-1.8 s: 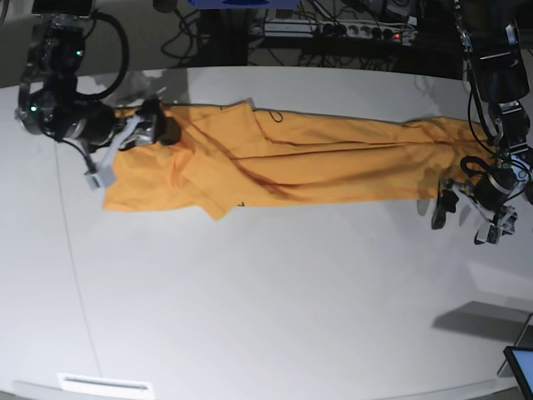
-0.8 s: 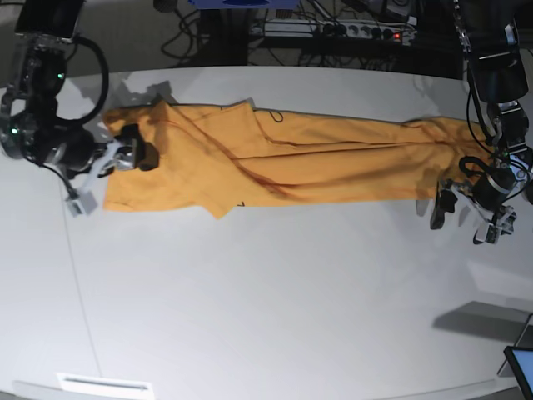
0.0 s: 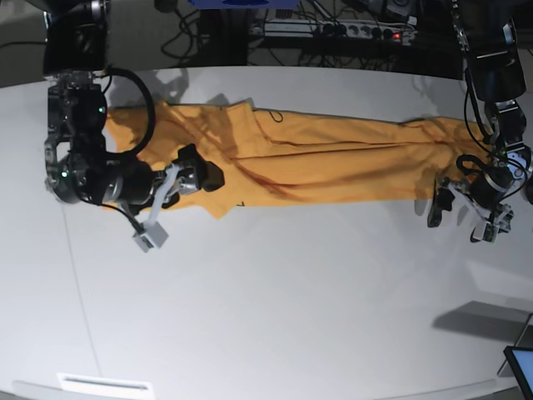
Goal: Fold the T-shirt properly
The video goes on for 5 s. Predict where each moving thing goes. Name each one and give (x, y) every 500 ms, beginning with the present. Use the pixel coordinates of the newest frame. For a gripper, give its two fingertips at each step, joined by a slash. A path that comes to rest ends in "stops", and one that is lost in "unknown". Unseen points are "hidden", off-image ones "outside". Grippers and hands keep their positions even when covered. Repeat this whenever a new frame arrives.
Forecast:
robot's right gripper: (219, 183)/(179, 197) (234, 175)/(203, 186) (227, 189)/(198, 198) (225, 208)/(196, 215) (232, 203)/(202, 213) (216, 205)/(211, 206) (216, 207)/(214, 207) (214, 207)/(213, 208) (215, 207)/(212, 209) (215, 201)/(207, 203) (221, 215)/(201, 221)

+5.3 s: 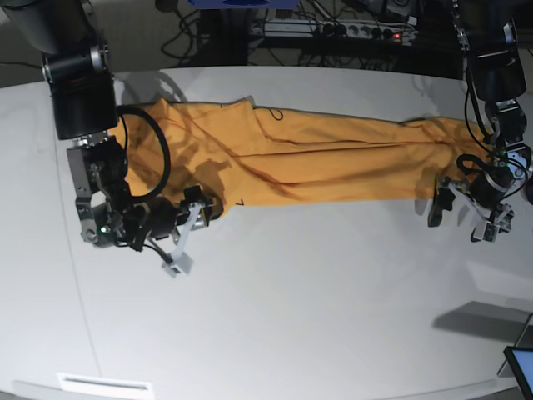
robot's left gripper: (468, 237)/(430, 223) (469, 237)/(430, 223) (468, 227)/(430, 216) (469, 228)/(431, 217) (469, 229)/(431, 218) (469, 229)/(431, 218) (469, 228)/(431, 218) (468, 228)/(430, 218) (468, 228)/(430, 217) (463, 226)/(425, 217) (480, 250)/(445, 244)
robot's right gripper: (218, 212)/(198, 217) (229, 211)/(210, 216) (222, 204)/(215, 205) (223, 216)/(222, 216) (230, 199)/(228, 200) (250, 173)/(249, 173) (253, 147)/(252, 147) (260, 133)/(259, 133) (273, 130)/(250, 136) (238, 174)/(211, 184) (222, 177)/(221, 177)

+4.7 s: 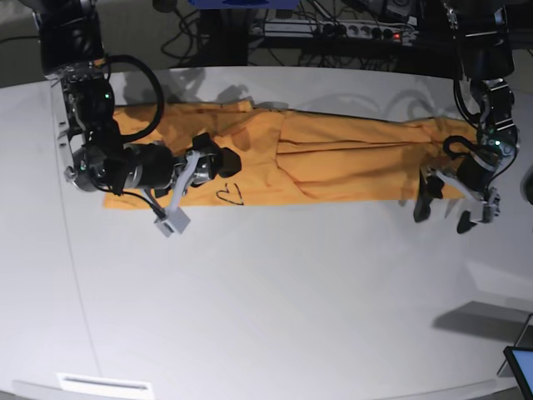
orange T-shirt: (272, 157) (272, 157) (272, 157) (273, 162) (267, 175) (246, 192) (228, 203) (218, 201) (213, 197) stops
robot's left gripper: (456, 232)/(417, 222) (475, 249)/(440, 237) (454, 218)/(454, 218) (452, 206)/(451, 206) (452, 206)/(452, 206) (452, 208)/(452, 208) (452, 208)/(452, 208) (452, 208)/(452, 208) (452, 195)/(452, 195) (503, 186)/(478, 186) (476, 187)/(456, 189)
robot's right gripper: (235, 169)/(208, 177) (218, 175)/(218, 176) (209, 160)/(208, 160) (206, 164)/(206, 164) (192, 181)/(192, 181) (157, 198)/(157, 198) (130, 206)/(130, 206) (111, 199)/(111, 199) (120, 212)/(115, 212) (129, 231)/(119, 230) (131, 233)/(120, 233)

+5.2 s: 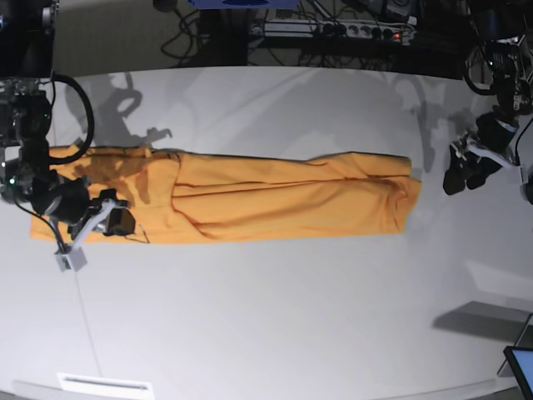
orange T-shirt: (213, 197) (213, 197) (213, 197) (226, 196) (238, 195) (251, 194) (292, 191) (293, 191) (298, 193) (295, 197) (276, 198)
robot's left gripper: (464, 188)/(446, 191) (429, 194)/(412, 197) (405, 200)/(389, 203) (389, 198)/(378, 200) (418, 193)/(417, 193) (437, 187)/(436, 188) (476, 193)/(475, 194) (474, 196)/(473, 197) (479, 215)/(477, 216) (438, 238)/(436, 238) (362, 241)/(359, 240)
robot's right gripper: (131, 231)/(120, 231) (131, 231)/(120, 231) (132, 231)/(121, 231) (132, 231)/(121, 231) (137, 231)/(127, 231) (150, 219)/(139, 218) (193, 203)/(182, 206) (214, 180)/(204, 182) (214, 183)/(213, 182) stops

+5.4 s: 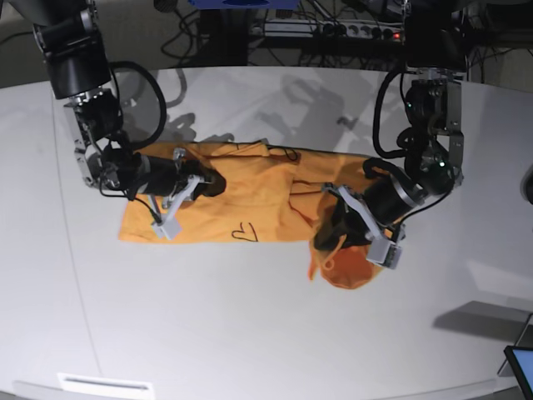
orange T-shirt: (261, 199) (258, 197) (254, 195) (252, 194) (252, 194) (252, 195) (250, 193) (248, 188) stops
robot's left gripper: (318, 240)/(315, 239) (280, 209)/(278, 207) (269, 183)/(266, 181) (273, 193)/(255, 175) (233, 202)/(211, 170) (240, 248)/(212, 212) (353, 249)/(326, 232) (349, 250)/(344, 247) (403, 252)/(403, 252) (461, 224)/(461, 224) (467, 207)/(467, 207)
robot's right gripper: (217, 181)/(217, 181) (217, 182)/(217, 182) (217, 182)/(217, 182) (217, 182)/(217, 182) (217, 182)/(217, 182) (213, 188)/(213, 188) (215, 185)/(215, 185) (211, 184)/(204, 185) (233, 199)/(221, 204) (275, 191)/(274, 192) (295, 197)/(295, 197)

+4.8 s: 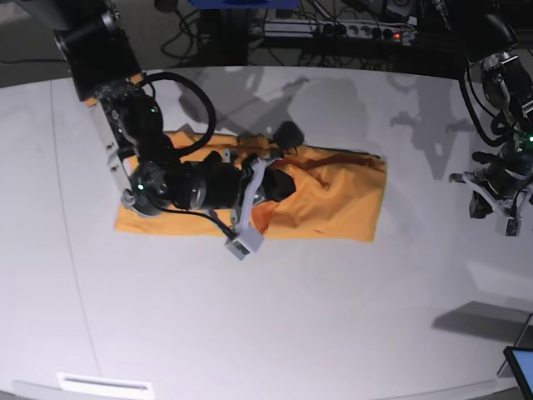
orange T-shirt: (248, 188) (248, 188) (246, 189) (244, 190) (244, 190) (244, 190) (244, 190) (238, 193) (211, 207) (206, 209) (206, 209)
robot's left gripper: (469, 212)/(469, 212) (467, 207)/(466, 207) (467, 208)/(467, 208) (467, 207)/(467, 207) (466, 207)/(466, 207) (466, 208)/(466, 208) (464, 208)/(464, 208) (464, 207)/(464, 207) (464, 207)/(464, 207) (463, 202)/(463, 202) (463, 202)/(463, 202)
robot's right gripper: (289, 189)/(289, 189) (286, 182)/(285, 182) (261, 169)/(261, 169) (245, 193)/(245, 193) (248, 232)/(248, 232) (253, 244)/(252, 244) (271, 209)/(271, 209) (259, 185)/(258, 185) (221, 210)/(221, 210) (249, 226)/(248, 226) (283, 234)/(283, 234)

